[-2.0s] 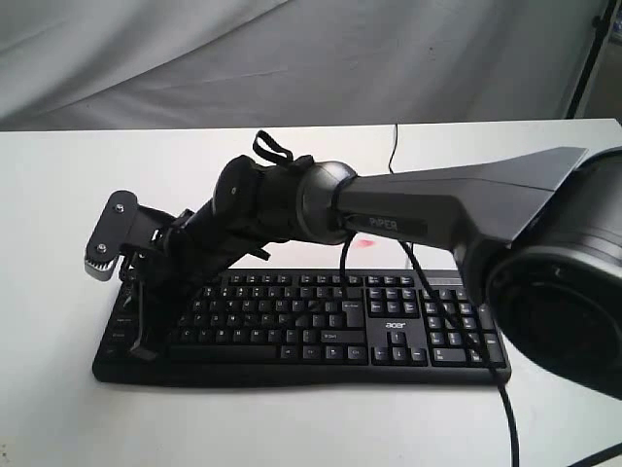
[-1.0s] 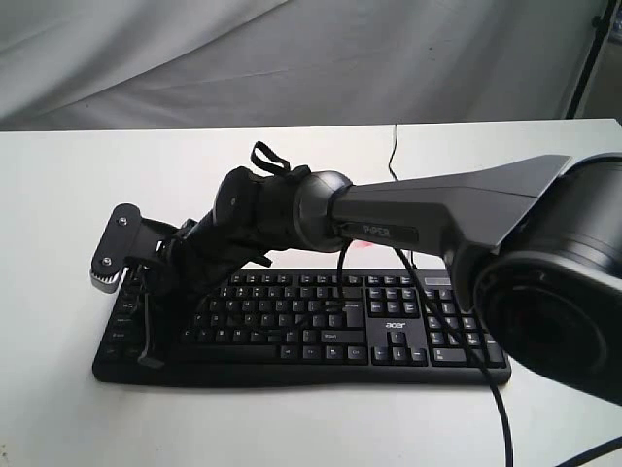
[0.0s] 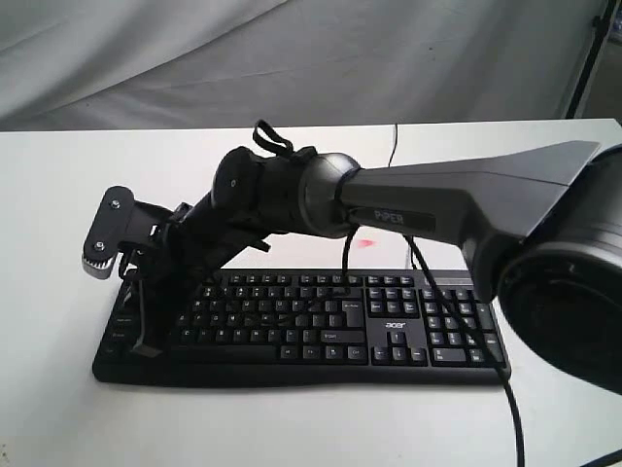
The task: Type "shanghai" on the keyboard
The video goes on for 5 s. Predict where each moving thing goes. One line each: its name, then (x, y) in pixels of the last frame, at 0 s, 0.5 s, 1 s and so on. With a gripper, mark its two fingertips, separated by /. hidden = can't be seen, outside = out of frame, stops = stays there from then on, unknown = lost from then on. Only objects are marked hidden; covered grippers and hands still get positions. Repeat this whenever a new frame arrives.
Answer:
robot's right gripper: (134, 307)/(134, 307) (191, 260)/(191, 260) (249, 282)/(249, 282) (254, 287)/(254, 287) (249, 290)/(249, 290) (248, 289)/(248, 289) (249, 296)/(249, 296) (251, 298)/(251, 298) (251, 297)/(251, 297) (254, 305)/(254, 305) (254, 304)/(254, 304)

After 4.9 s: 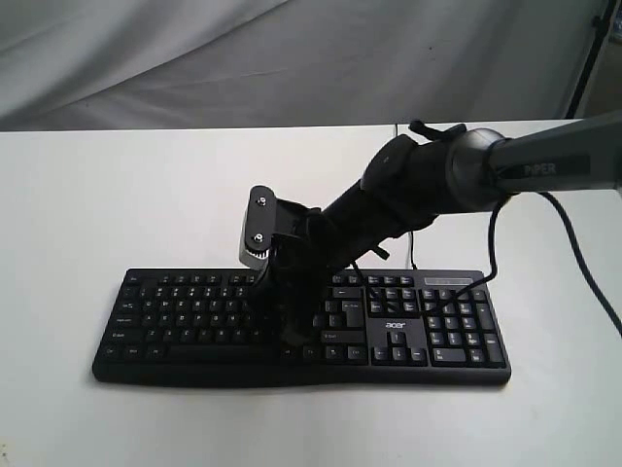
robot's right gripper: (254, 305)/(254, 305) (256, 305)/(256, 305) (257, 305)/(257, 305) (252, 287)/(252, 287) (236, 237)/(236, 237) (260, 24)/(260, 24) outside stops

